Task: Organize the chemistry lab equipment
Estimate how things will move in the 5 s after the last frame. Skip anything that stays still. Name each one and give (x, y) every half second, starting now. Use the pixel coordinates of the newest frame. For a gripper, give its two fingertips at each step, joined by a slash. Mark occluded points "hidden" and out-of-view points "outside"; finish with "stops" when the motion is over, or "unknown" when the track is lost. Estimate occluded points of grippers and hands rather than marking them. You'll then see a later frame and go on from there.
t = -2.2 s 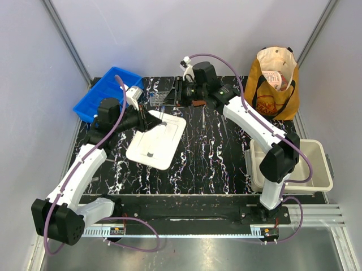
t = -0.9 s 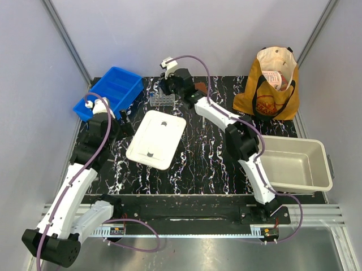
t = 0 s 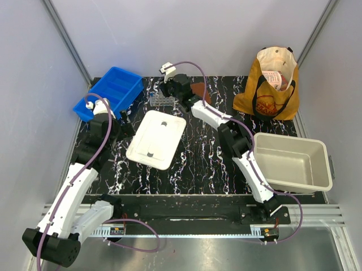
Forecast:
robot's left gripper: (111, 131)/(131, 125) (111, 131)/(131, 125) (111, 131)/(131, 125) (111, 131)/(131, 125) (111, 131)/(131, 125) (111, 131)/(131, 125) (111, 131)/(131, 125) (108, 131)/(128, 124) (90, 146)/(106, 132) (80, 177)/(82, 166) (85, 181)/(85, 172)
robot's right gripper: (160, 86)/(161, 85) (160, 87)/(161, 87) (159, 90)/(160, 90) (158, 90)/(159, 90) (157, 92)/(158, 91) (158, 93)/(159, 92) (157, 95)/(160, 93) (155, 96)/(163, 91) (156, 83)/(171, 73) (176, 100)/(193, 92) (184, 98)/(201, 89)

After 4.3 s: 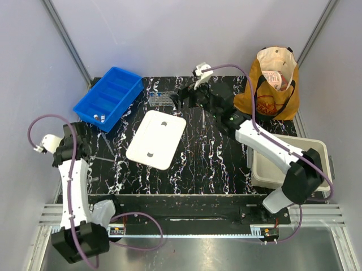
blue-capped test tube: (93, 180) (93, 180) (93, 180) (92, 178) (94, 152) (132, 140) (157, 134) (158, 134) (159, 129) (163, 114) (166, 99)
robot's left gripper: (77, 168)/(83, 152) (81, 179)/(81, 169) (89, 182)/(89, 174) (91, 182)/(91, 181) (94, 151)/(94, 151) (144, 130)/(144, 130) (158, 136)/(158, 137) (159, 137)/(159, 137) (157, 136)/(160, 138) (139, 136)/(155, 140) (115, 140)/(135, 139)
robot's right gripper: (170, 94)/(187, 85) (181, 100)/(198, 92) (187, 96)/(205, 87) (188, 97)/(205, 89) (186, 106)/(204, 104) (169, 102)/(181, 98) (157, 121)/(165, 119) (158, 128)/(162, 128) (159, 126)/(159, 126) (160, 107)/(161, 106) (168, 85)/(168, 85)

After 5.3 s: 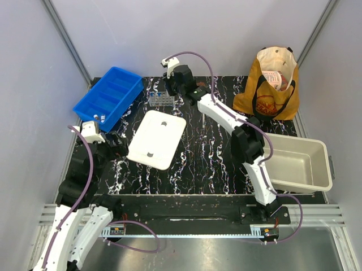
robot's left gripper: (106, 142)/(126, 138) (102, 144)/(123, 138) (101, 145)/(122, 139) (101, 145)/(122, 139) (101, 145)/(122, 139) (101, 145)/(122, 139) (101, 145)/(122, 139) (101, 145)/(122, 139) (101, 148)/(120, 140) (90, 145)/(105, 135) (97, 149)/(106, 142)
robot's right gripper: (167, 86)/(168, 86) (166, 90)/(167, 90) (165, 88)/(165, 88) (165, 91)/(166, 90) (165, 93)/(166, 92) (166, 94)/(167, 93) (165, 97)/(169, 95) (162, 97)/(172, 92) (174, 97)/(192, 93) (182, 122)/(197, 120) (182, 120)/(197, 116)

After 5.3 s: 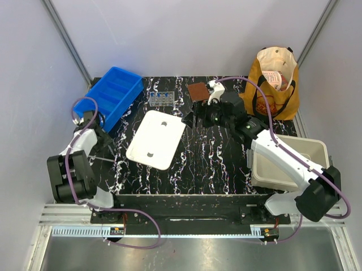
clear plastic pipette: (107, 144) (107, 144) (108, 145) (104, 138) (101, 115) (104, 104) (106, 103) (105, 104) (105, 105) hidden hidden
robot's left gripper: (103, 150)/(108, 145) (108, 151)/(112, 148) (110, 150)/(111, 149) (106, 146)/(106, 146) (99, 112)/(99, 111) (104, 102)/(104, 102) (105, 104)/(106, 104) (104, 106)/(106, 105) (102, 108)/(107, 104) (122, 114)/(129, 111) (129, 137)/(137, 135)
robot's right gripper: (183, 120)/(197, 115) (185, 120)/(199, 115) (186, 119)/(200, 114) (187, 119)/(202, 114) (188, 124)/(203, 118) (189, 124)/(204, 118) (187, 125)/(202, 120) (185, 126)/(200, 121) (186, 123)/(202, 119) (199, 127)/(213, 125) (218, 118)/(224, 117)

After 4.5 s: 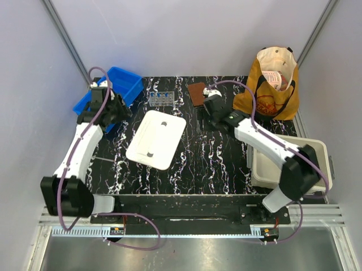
clear plastic pipette: (225, 126) (225, 126) (225, 126) (225, 126) (224, 127) (218, 126) (199, 122) (188, 127) (178, 132) (162, 126) (142, 117)
robot's left gripper: (124, 116)/(131, 113) (129, 137)/(137, 135) (131, 135)/(140, 134) (130, 135)/(139, 134) (130, 135)/(139, 134) (131, 135)/(140, 134) (151, 122)/(159, 120) (170, 120)/(178, 118) (176, 120)/(179, 119) (172, 121)/(172, 121) (147, 103)/(148, 103)
robot's right gripper: (199, 127)/(213, 125) (219, 118)/(224, 117) (224, 119)/(229, 119) (222, 124)/(227, 124) (223, 125)/(224, 125) (220, 124)/(220, 124) (195, 122)/(196, 122) (181, 123)/(181, 123) (175, 128)/(176, 128) (174, 130)/(180, 129) (183, 130)/(195, 128)

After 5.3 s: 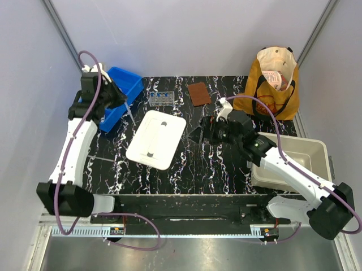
clear plastic pipette: (129, 111) (112, 103) (104, 100) (104, 102) (106, 104) stops
robot's left gripper: (125, 97)/(126, 97) (102, 89)/(103, 88) (98, 93)/(99, 92) (94, 91)/(96, 90) (94, 94)/(100, 90) (89, 95)/(98, 88) (90, 133)/(101, 121) (94, 152)/(100, 141) (98, 159)/(101, 151) (102, 162)/(104, 156) (103, 161)/(104, 159)
robot's right gripper: (188, 136)/(201, 135) (191, 137)/(205, 135) (192, 138)/(206, 134) (191, 139)/(205, 135) (190, 138)/(205, 135) (194, 139)/(210, 136) (195, 140)/(211, 138) (196, 140)/(211, 137) stops

